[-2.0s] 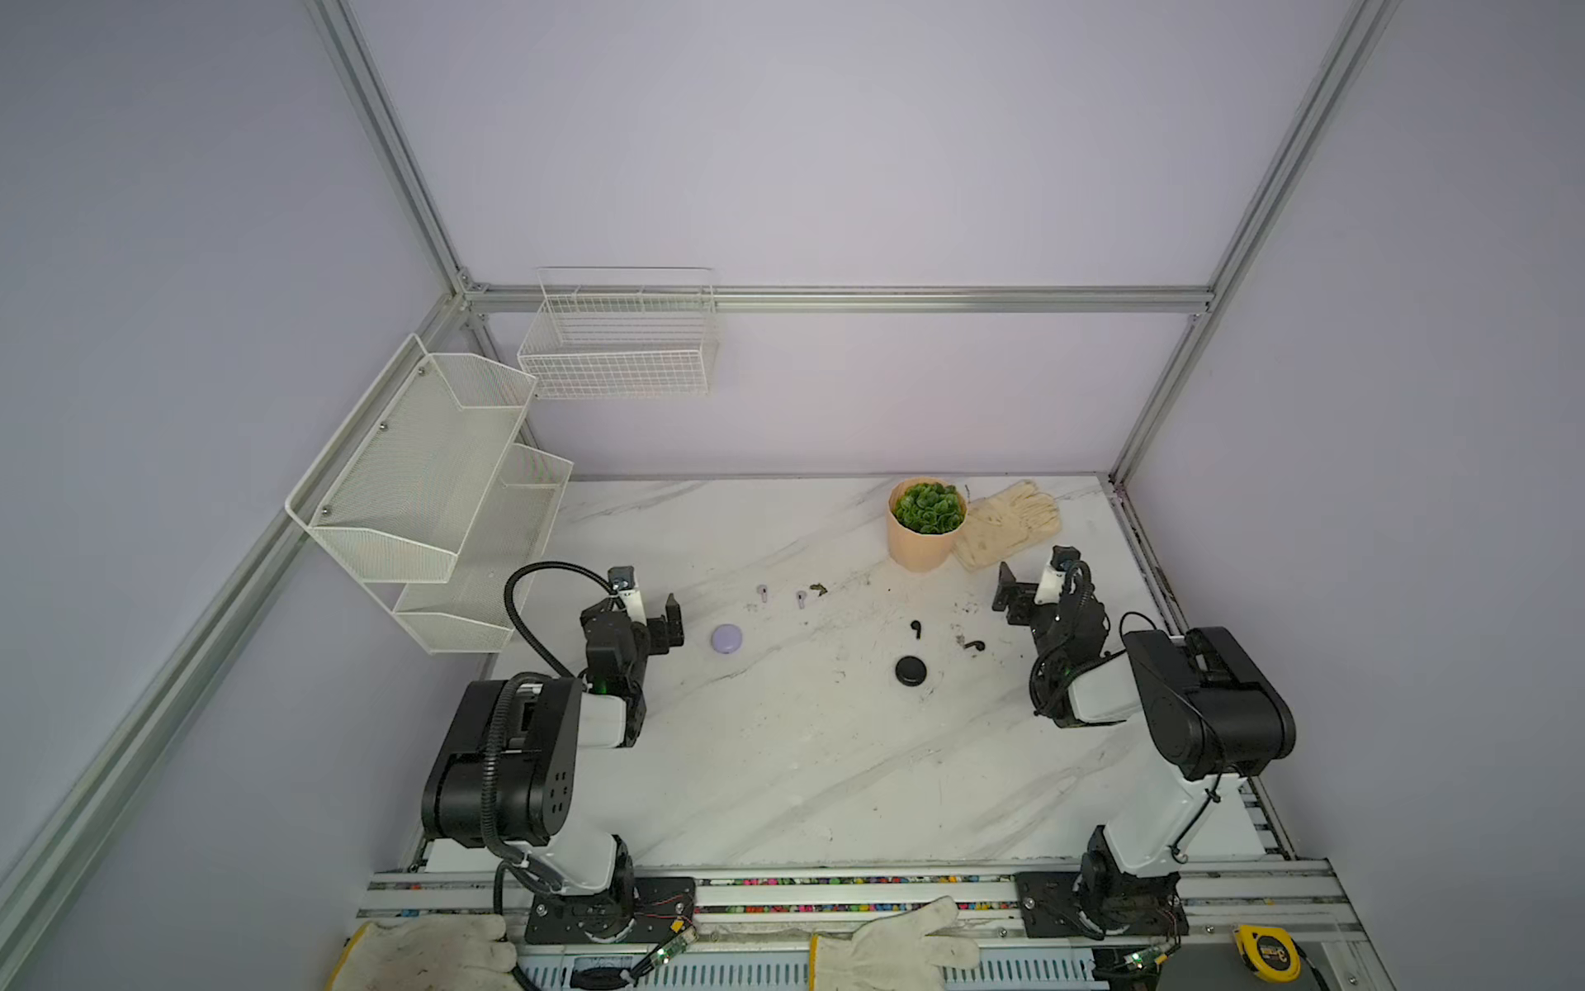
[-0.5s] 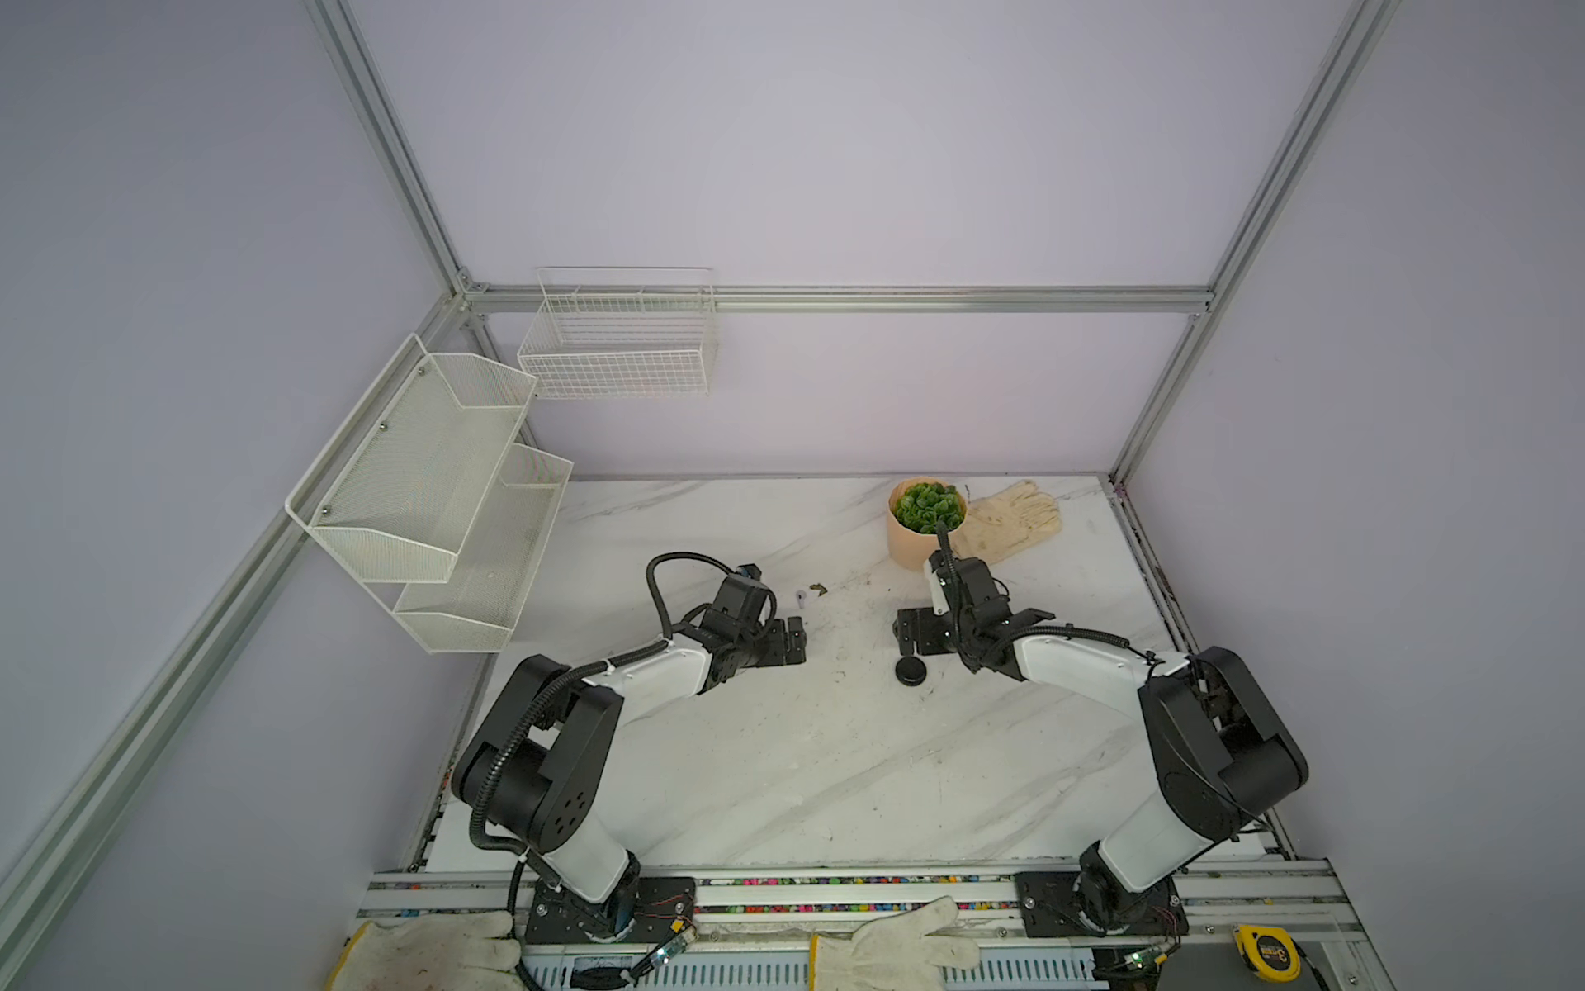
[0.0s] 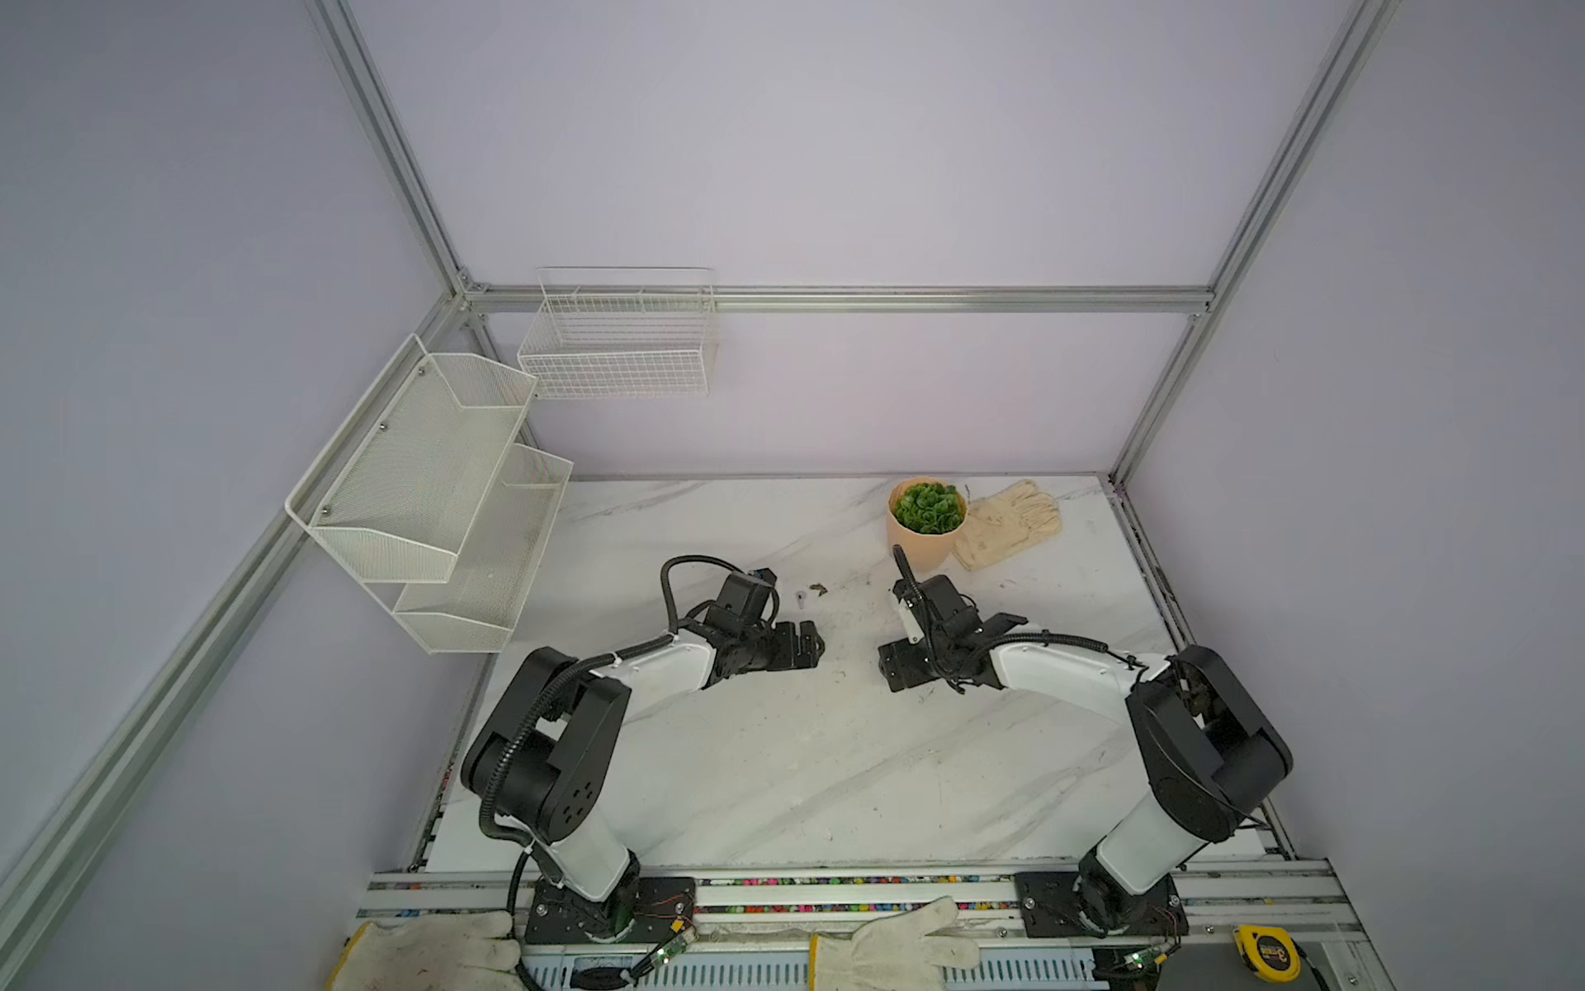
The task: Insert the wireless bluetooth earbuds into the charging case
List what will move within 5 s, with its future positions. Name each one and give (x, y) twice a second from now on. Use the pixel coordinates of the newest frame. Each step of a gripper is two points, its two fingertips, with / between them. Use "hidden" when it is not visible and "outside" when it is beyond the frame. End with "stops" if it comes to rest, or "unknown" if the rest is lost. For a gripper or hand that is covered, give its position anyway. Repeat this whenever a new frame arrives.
black round charging case: (911, 669) (911, 669) (911, 669) (911, 669) (911, 669) (901, 664) (859, 649) (847, 644) stops
robot's left gripper: (770, 652)/(822, 648) (777, 658)/(827, 653) (781, 659)/(831, 653) (783, 661)/(832, 654) (785, 662)/(833, 654) (787, 656)/(831, 644) (786, 650)/(813, 630) (804, 645)/(825, 635) (819, 673)/(838, 664) (814, 648)/(829, 641) (821, 651)/(834, 644)
robot's right gripper: (883, 666)/(926, 652) (887, 675)/(922, 662) (892, 672)/(923, 661) (886, 679)/(919, 667) (890, 678)/(919, 668) (887, 672)/(914, 660) (848, 661)/(870, 640) (834, 657)/(853, 632) stops

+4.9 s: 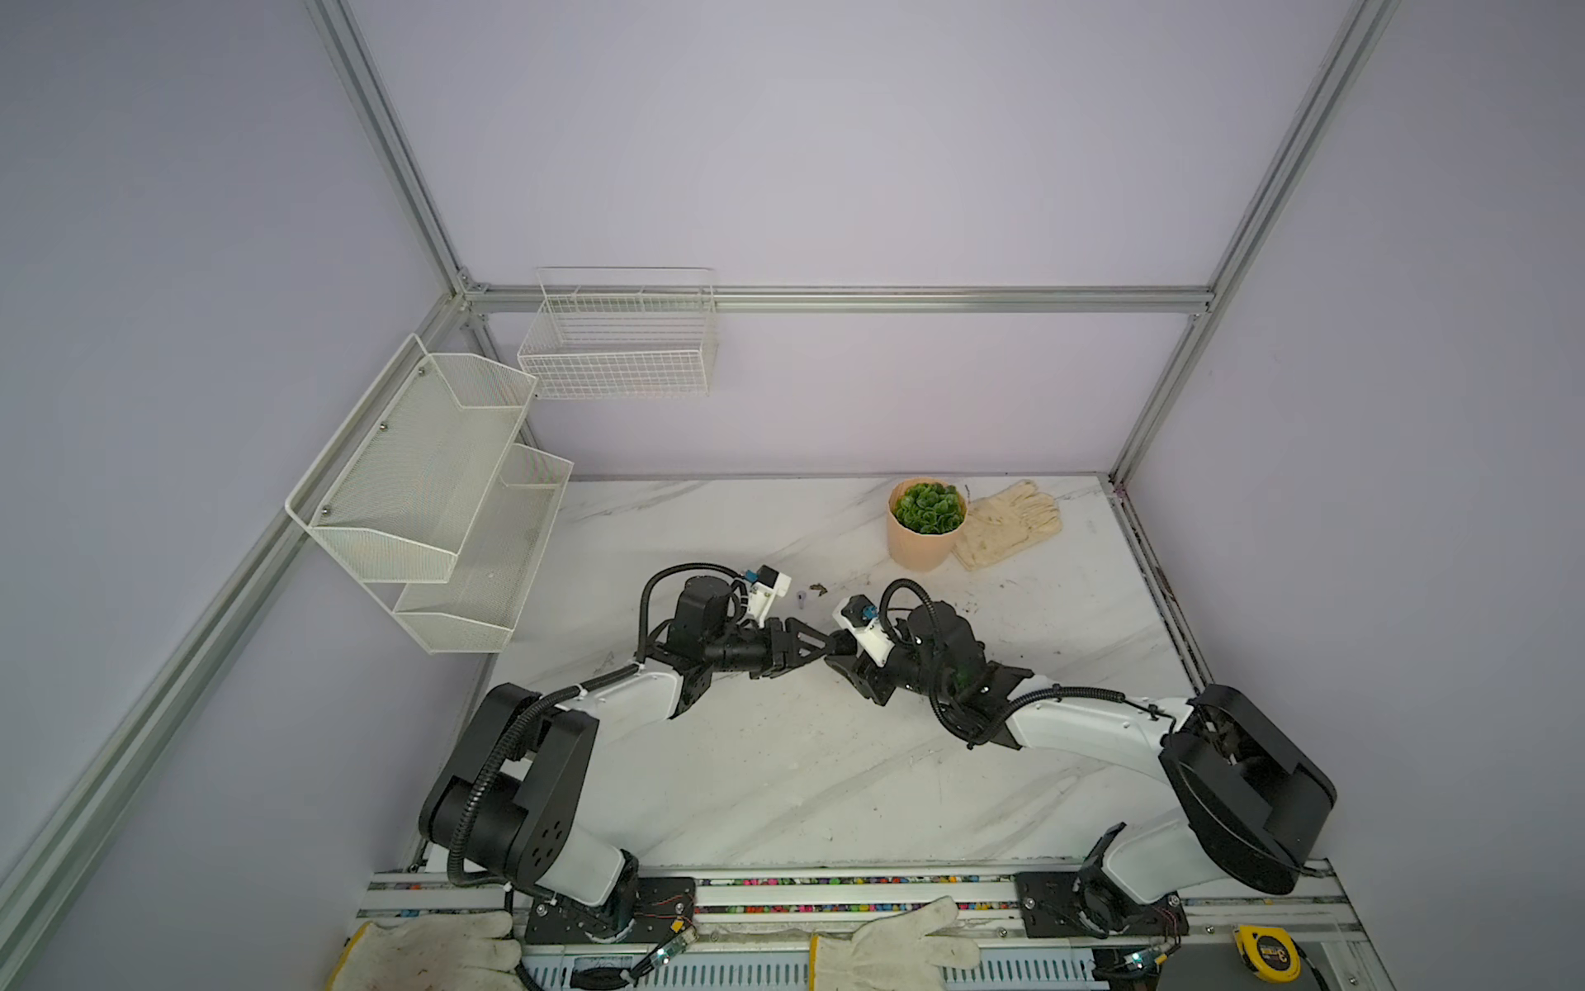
black round charging case: (840, 644) (840, 644) (840, 644) (837, 644) (841, 635) (829, 615) (812, 595) (838, 611) stops
robot's left gripper: (820, 651)/(834, 645) (826, 648)/(838, 643) (831, 654)/(842, 649) (832, 651)/(839, 648) (837, 639)/(841, 638) (828, 623)/(834, 622) (802, 593)/(809, 596) (833, 613)/(837, 619) stops
robot's right gripper: (827, 660)/(845, 634) (826, 662)/(843, 635) (825, 662)/(842, 636) (823, 661)/(841, 635) (827, 652)/(853, 622) (840, 612)/(871, 584) (855, 606)/(885, 579) (865, 630)/(889, 589) (862, 629)/(877, 582) (853, 620)/(866, 576) (854, 619)/(867, 574)

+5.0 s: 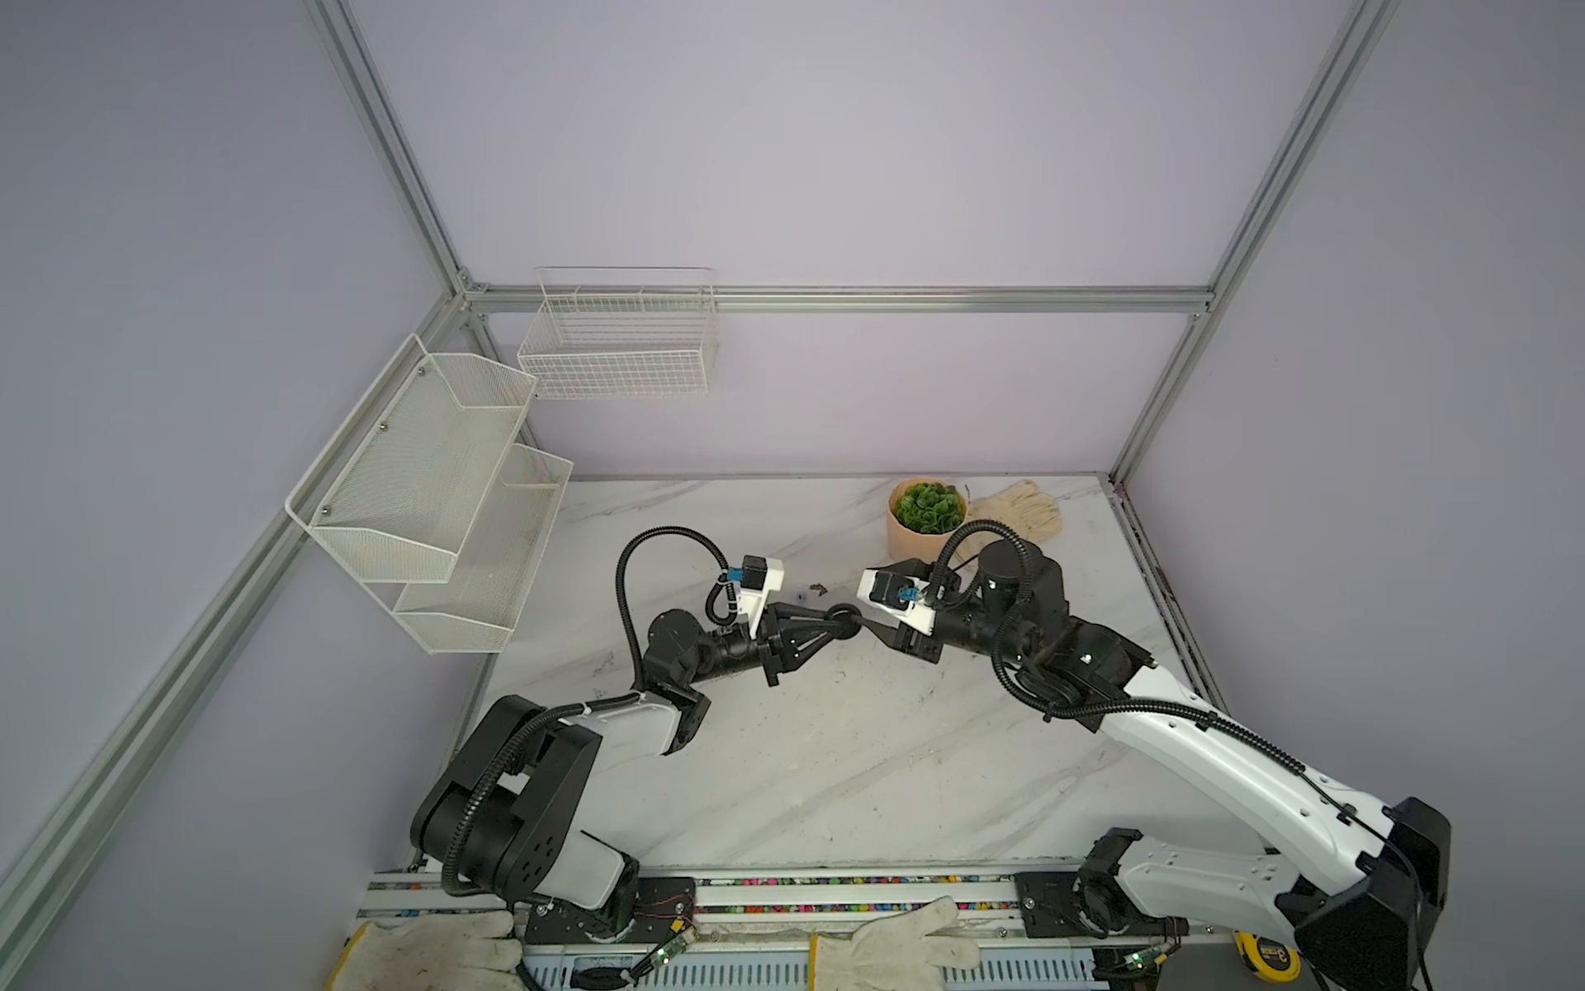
robot's right gripper: (854, 618)/(867, 574) (853, 621)/(865, 578) (846, 622)/(858, 580) (849, 613)/(861, 576) (852, 606)/(866, 569) (874, 559)/(902, 527) (923, 585)/(945, 583) (911, 617)/(933, 614) stops

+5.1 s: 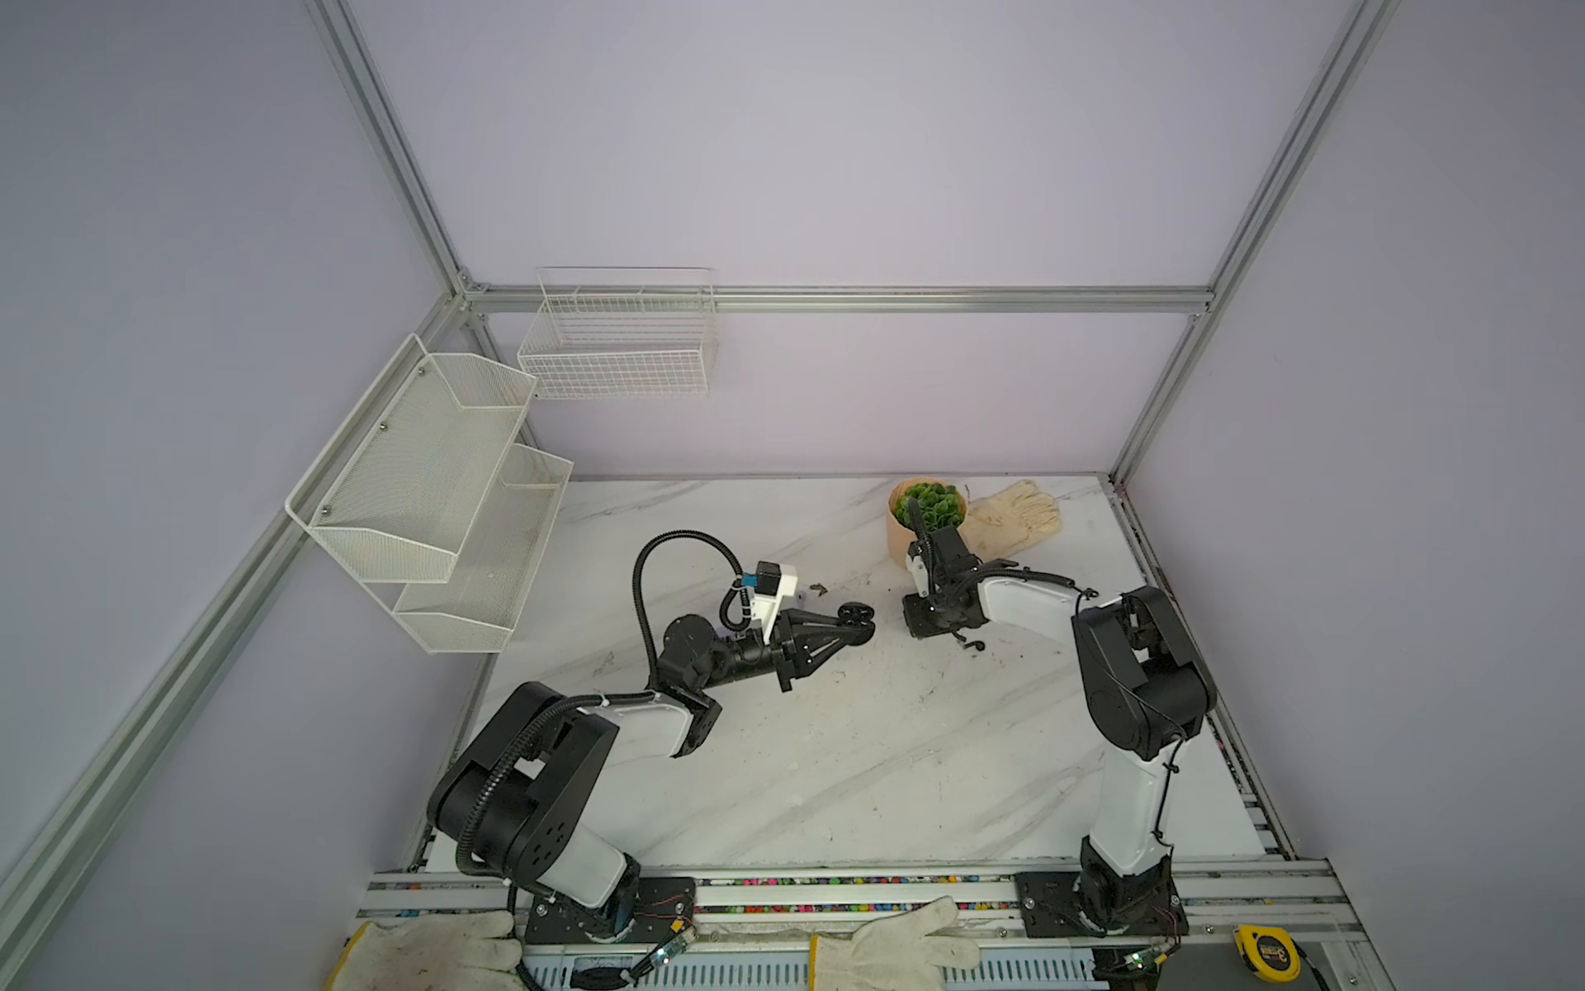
robot's right gripper: (910, 623)/(923, 621) (910, 624)/(921, 622) (909, 627)/(927, 625) (904, 629)/(922, 627) (905, 626)/(921, 624) (907, 626)/(919, 625) (906, 625)/(917, 624) (911, 603)/(922, 601) (917, 551)/(929, 549) (896, 548)/(908, 544) (872, 558)/(884, 554)

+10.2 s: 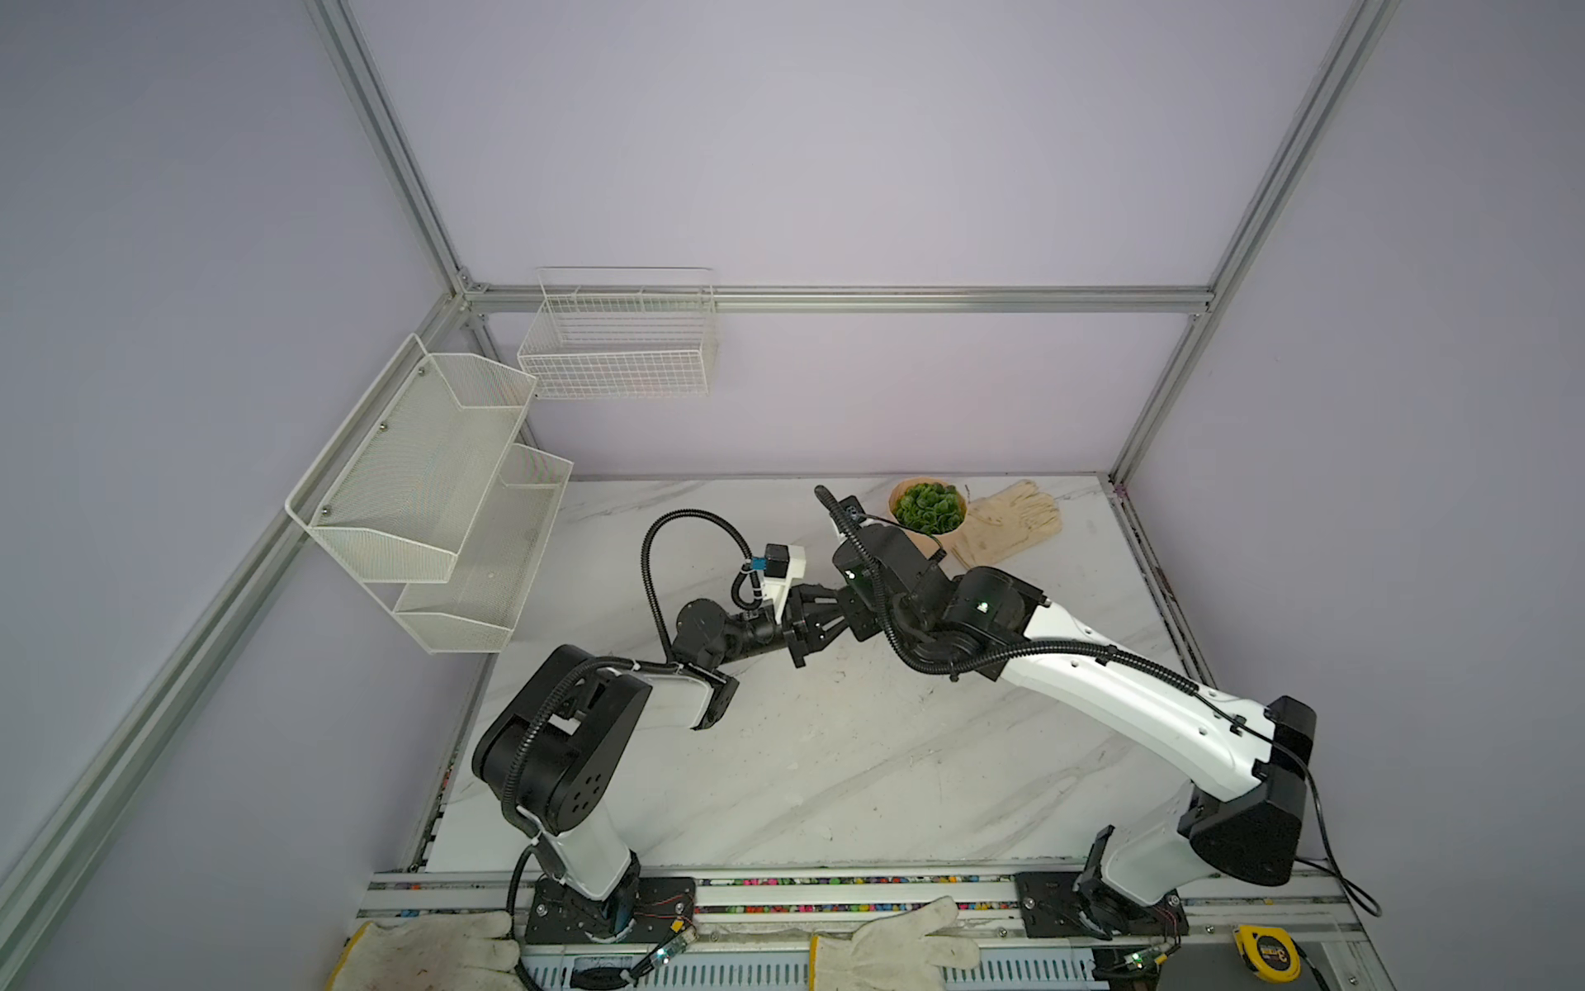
robot's left gripper: (861, 599)/(864, 608) (861, 600)/(864, 609) (861, 600)/(864, 609) (861, 600)/(864, 609) (861, 598)/(863, 608) (868, 609)/(870, 621) (865, 630)/(867, 644) stops
robot's right gripper: (857, 575)/(868, 570) (855, 579)/(866, 574) (851, 583)/(862, 578) (839, 585)/(855, 576) (833, 567)/(855, 555) (936, 551)/(958, 546) (922, 569)/(941, 564) (965, 624)/(993, 629) (977, 642)/(1003, 659) (968, 644)/(988, 658) (965, 637)/(984, 650)

